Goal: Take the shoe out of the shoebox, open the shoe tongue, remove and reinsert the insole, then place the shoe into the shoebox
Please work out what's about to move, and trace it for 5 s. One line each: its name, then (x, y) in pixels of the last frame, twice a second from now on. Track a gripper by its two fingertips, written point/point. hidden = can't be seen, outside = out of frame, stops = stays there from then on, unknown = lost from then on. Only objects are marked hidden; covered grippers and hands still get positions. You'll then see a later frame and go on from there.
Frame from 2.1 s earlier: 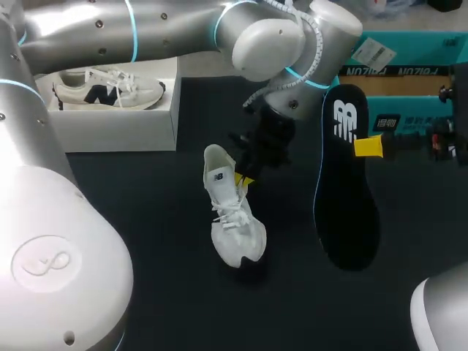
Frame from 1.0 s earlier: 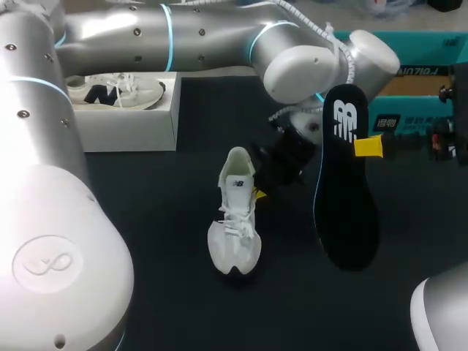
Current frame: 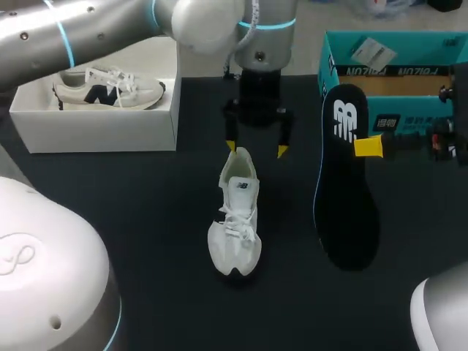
black and blue insole: (346, 181) (346, 175) (342, 151) (332, 140) (329, 133) (318, 142) (304, 137) (287, 140) (266, 148) (270, 136) (270, 125)
robot's left gripper: (277, 156)/(238, 152) (262, 142)/(224, 143) (258, 115)/(227, 132) (244, 90)/(226, 119) (239, 82)/(229, 114) (245, 83)/(240, 114) (249, 77)/(247, 110) (255, 77)/(257, 111) (265, 74)/(268, 109) (272, 83)/(275, 118) (278, 100)/(279, 115)
robot's right gripper: (356, 149)/(356, 149) (356, 149)/(356, 149) (363, 115)/(363, 115) (349, 103)/(349, 103) (349, 88)/(350, 89) (331, 113)/(331, 114) (319, 101)/(319, 102) (308, 107)/(308, 108) (283, 115)/(283, 115) (288, 103)/(288, 104) (289, 102)/(289, 103)

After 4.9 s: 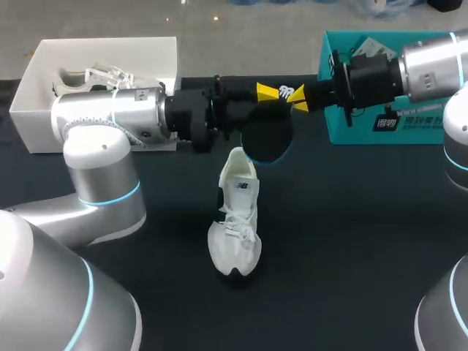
black and blue insole: (270, 126) (271, 124) (273, 121) (274, 118) (274, 114) (274, 109) (271, 103) (269, 100) (270, 105) (273, 118) (276, 130)
robot's left gripper: (278, 95)/(279, 116) (278, 109)/(278, 116) (278, 112)/(278, 114) (272, 107)/(272, 110) (271, 104)/(271, 107) (278, 104)/(278, 107) (274, 106)/(274, 109) (271, 105)/(271, 107) (271, 109)/(271, 110) (271, 110)/(270, 109) (276, 124)/(276, 122)
robot's right gripper: (288, 101)/(288, 102) (291, 101)/(291, 102) (292, 84)/(295, 98) (318, 75)/(323, 118) (322, 82)/(328, 125) (319, 84)/(325, 127) (323, 83)/(329, 127) (322, 84)/(329, 128) (319, 85)/(326, 129) (316, 89)/(324, 133) (319, 82)/(327, 125)

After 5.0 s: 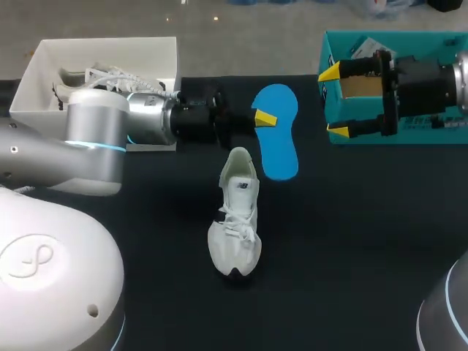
black and blue insole: (276, 130) (278, 131) (282, 128) (283, 131) (283, 138) (282, 144) stops
robot's left gripper: (276, 124)/(276, 122) (277, 125)/(277, 122) (282, 122)/(282, 120) (282, 127)/(282, 124) (282, 131)/(282, 129) (284, 138)/(284, 136) (281, 141)/(281, 139) stops
robot's right gripper: (319, 82)/(327, 125) (317, 72)/(338, 112) (300, 72)/(337, 102) (301, 65)/(345, 92) (278, 104)/(326, 119) (271, 110)/(319, 122) (259, 129)/(306, 137) (263, 138)/(311, 140) (258, 141)/(305, 142) (258, 141)/(306, 142) (261, 119)/(308, 128)

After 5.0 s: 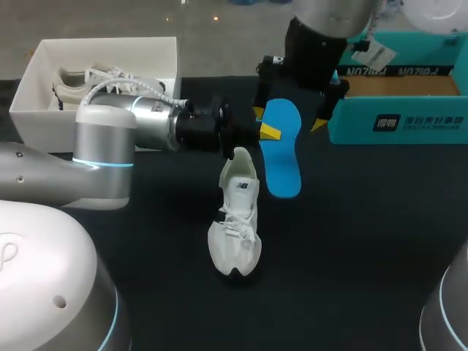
black and blue insole: (280, 146) (280, 146) (280, 146) (280, 146) (280, 146) (280, 146) (280, 146) (280, 146) (280, 146) (277, 131) (274, 117)
robot's left gripper: (280, 139)/(280, 137) (280, 139)/(280, 137) (280, 139)/(280, 137) (280, 139)/(280, 137) (280, 139)/(280, 137) (280, 139)/(280, 137) (280, 139)/(280, 137) (280, 139)/(280, 137) (280, 139)/(280, 137) (277, 127)/(277, 125) (274, 134)/(273, 133)
robot's right gripper: (261, 119)/(308, 128) (287, 128)/(328, 144) (294, 130)/(326, 153) (309, 132)/(331, 161) (324, 121)/(331, 156) (330, 125)/(329, 159) (332, 115)/(330, 147) stops

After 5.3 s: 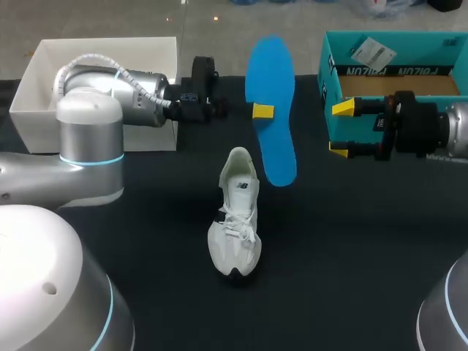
black and blue insole: (272, 108) (266, 105) (261, 103) (261, 100) (263, 104) (267, 117) (274, 121) (281, 126) stops
robot's left gripper: (273, 112)/(273, 112) (267, 112)/(268, 114) (266, 105)/(266, 107) (261, 106)/(261, 109) (265, 98)/(265, 101) (270, 112)/(269, 114) (273, 111)/(273, 113) (284, 120)/(284, 122) (283, 122)/(283, 124) (284, 126)/(284, 127) (283, 122)/(282, 123)
robot's right gripper: (332, 113)/(329, 144) (332, 113)/(329, 144) (332, 113)/(329, 144) (332, 113)/(329, 144) (332, 113)/(329, 144) (332, 113)/(329, 144) (332, 113)/(329, 144) (332, 113)/(329, 144) (321, 114)/(323, 140) (296, 116)/(297, 127) (291, 123)/(292, 130)

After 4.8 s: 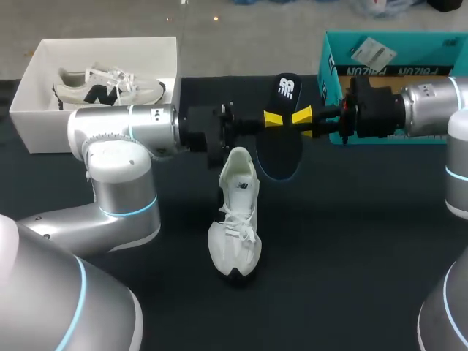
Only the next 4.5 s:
black and blue insole: (281, 129) (285, 126) (286, 124) (288, 124) (293, 121) (293, 120) (294, 115) (290, 111) (275, 105) (260, 100)
robot's left gripper: (282, 122)/(282, 123) (287, 118)/(286, 120) (286, 117)/(286, 119) (268, 107)/(266, 126) (224, 127)/(215, 158) (175, 127)/(160, 159) (116, 122)/(93, 153) (113, 129)/(87, 161) stops
robot's right gripper: (292, 120)/(293, 127) (286, 127)/(287, 132) (284, 128)/(284, 130) (288, 127)/(288, 129) (292, 125)/(292, 126) (292, 124)/(292, 125) (292, 121)/(292, 123) (292, 118)/(292, 119) (280, 117)/(281, 118) (263, 118)/(263, 118)

